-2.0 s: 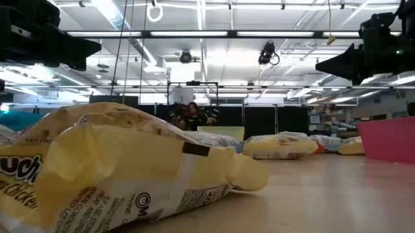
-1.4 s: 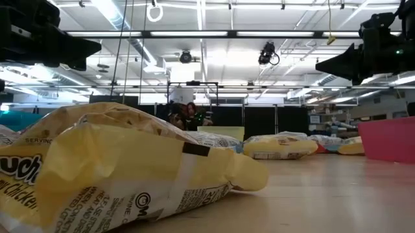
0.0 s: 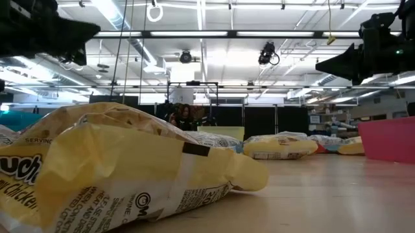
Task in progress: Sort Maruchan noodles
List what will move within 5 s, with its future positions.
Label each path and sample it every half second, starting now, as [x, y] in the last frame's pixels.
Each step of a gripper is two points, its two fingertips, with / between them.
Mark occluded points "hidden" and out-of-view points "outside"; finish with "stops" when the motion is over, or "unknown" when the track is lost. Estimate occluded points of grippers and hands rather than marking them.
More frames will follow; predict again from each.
red ramen packet: hidden hidden hidden hidden hidden hidden hidden hidden hidden [180, 11] [202, 58]
robot's left gripper: [100, 28]/[100, 28] [96, 19]/[95, 18] outside outside outside outside outside outside outside [178, 11]/[178, 11] [193, 55]/[193, 55]
robot's right gripper: [314, 69]/[315, 69] [314, 69]/[315, 69] [314, 69]/[315, 69] [314, 69]/[315, 69] [314, 69]/[315, 69] [321, 31]/[320, 33] [308, 4]/[308, 4] outside outside outside [227, 38]/[211, 20]

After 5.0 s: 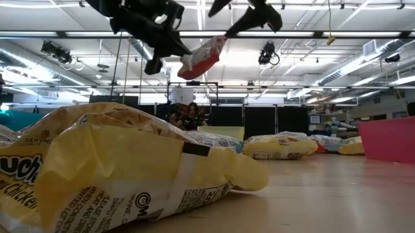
red ramen packet: [202, 58] [206, 50] [205, 47] [207, 51] [213, 58] [218, 103] [217, 112] [223, 113] [228, 114] [231, 115] [231, 115]
robot's left gripper: [193, 55]/[193, 55] [196, 50]/[196, 50] [202, 45]/[202, 45] [192, 42]/[194, 33] outside outside outside [170, 20]/[174, 9] [184, 67]/[191, 59] [186, 91]/[193, 86] [190, 95]/[196, 90]
robot's right gripper: [227, 38]/[211, 20] [225, 49]/[210, 32] [216, 42]/[209, 34] [213, 34]/[211, 32] [216, 50]/[217, 50] [220, 100]/[221, 100] [217, 112]/[218, 112] [223, 111]/[224, 111] [229, 109]/[229, 109] [228, 103]/[229, 102] [230, 105]/[230, 105]

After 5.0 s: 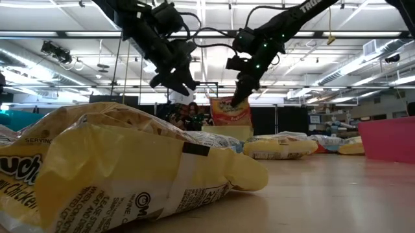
red ramen packet: [231, 115] [225, 125] [224, 126] [223, 128] [230, 129] [228, 129] [228, 130] [228, 130] [228, 130] [228, 130] [224, 131]
yellow plastic bin: [227, 138] [219, 139] [219, 139] [219, 139] [229, 138] [224, 138] [224, 138] [224, 138] [226, 138] [228, 138] [231, 138]
robot's left gripper: [190, 95]/[196, 90] [198, 115]/[203, 112] [188, 116]/[194, 112] [193, 133]/[199, 128] [205, 128]/[211, 122] [194, 109]/[200, 103] [193, 112]/[199, 107] [187, 122]/[193, 118] [203, 131]/[210, 126] [195, 117]/[202, 112] [188, 127]/[195, 124]
robot's right gripper: [230, 105]/[230, 105] [226, 117]/[228, 117] [225, 116]/[226, 116] [226, 122]/[228, 122] [231, 122]/[233, 121] [227, 122]/[230, 122] [229, 115]/[236, 115] [251, 111]/[255, 113] [221, 114]/[229, 120] [223, 138]/[233, 140] [219, 136]/[228, 139]

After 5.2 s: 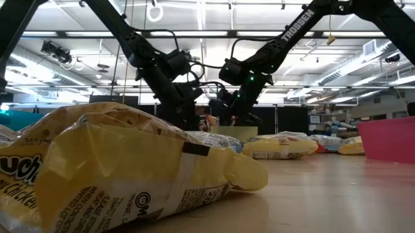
red ramen packet: [302, 144] [302, 144] [302, 144] [302, 144] [302, 144] [301, 144] [301, 141] [281, 93] [252, 99] [243, 108] [239, 114]
robot's left gripper: [192, 132]/[199, 128] [204, 134]/[211, 130] [198, 129]/[205, 125] [184, 121]/[191, 117] [196, 100]/[202, 95] [201, 96]/[207, 91] [199, 98]/[205, 92] [203, 95]/[209, 89] [199, 89]/[203, 81] [203, 88]/[208, 81] [199, 92]/[204, 86]
robot's right gripper: [218, 137]/[228, 140] [212, 139]/[223, 143] [210, 136]/[221, 141] [227, 112]/[236, 114] [291, 108]/[286, 107] [306, 145]/[299, 138] [303, 145]/[302, 145] [287, 75]/[287, 75] [255, 84]/[255, 84] [231, 93]/[231, 93] [238, 116]/[238, 116]

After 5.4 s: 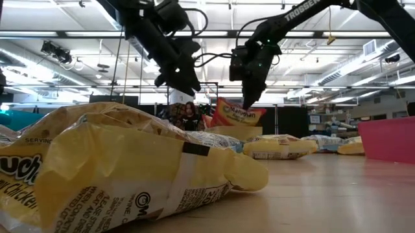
red ramen packet: [236, 119] [229, 120] [225, 123] [225, 131] stops
yellow plastic bin: [234, 138] [228, 138] stops
robot's left gripper: [194, 94]/[200, 90] [201, 103]/[207, 100] [201, 105]/[207, 101] [201, 112]/[207, 108] [195, 115]/[202, 112] [169, 111]/[175, 108] [162, 99]/[168, 97] [161, 99]/[166, 97] [159, 111]/[165, 108] [162, 116]/[169, 118] [159, 139]/[165, 147]
robot's right gripper: [244, 109]/[244, 109] [235, 112]/[235, 112] [227, 109]/[228, 110] [226, 106]/[227, 107] [231, 107]/[232, 109] [232, 118]/[232, 118] [217, 126]/[218, 126] [222, 128]/[222, 128] [225, 103]/[226, 104] [225, 65]/[230, 68] [231, 63]/[236, 66]

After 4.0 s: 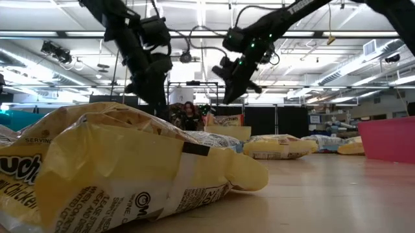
red ramen packet: hidden hidden hidden hidden hidden [171, 111] [186, 97] [204, 77] [216, 77] [225, 82] [234, 87]
robot's left gripper: [159, 111]/[165, 108] [162, 116]/[169, 118] [159, 139]/[165, 147] [151, 147]/[152, 147] [155, 118]/[155, 118] [166, 88]/[166, 88] [183, 74]/[183, 74] [205, 52]/[205, 52] [209, 50]/[209, 49] [194, 48]/[197, 38] [162, 65]/[169, 58]
robot's right gripper: [225, 103]/[226, 104] [225, 65]/[230, 68] [231, 63]/[236, 66] [219, 52]/[223, 55] [221, 53]/[223, 57] [212, 46]/[210, 49] [206, 74]/[203, 72] [209, 84]/[207, 79] [207, 80]/[208, 80] [221, 79]/[219, 79] [232, 90]/[233, 90]

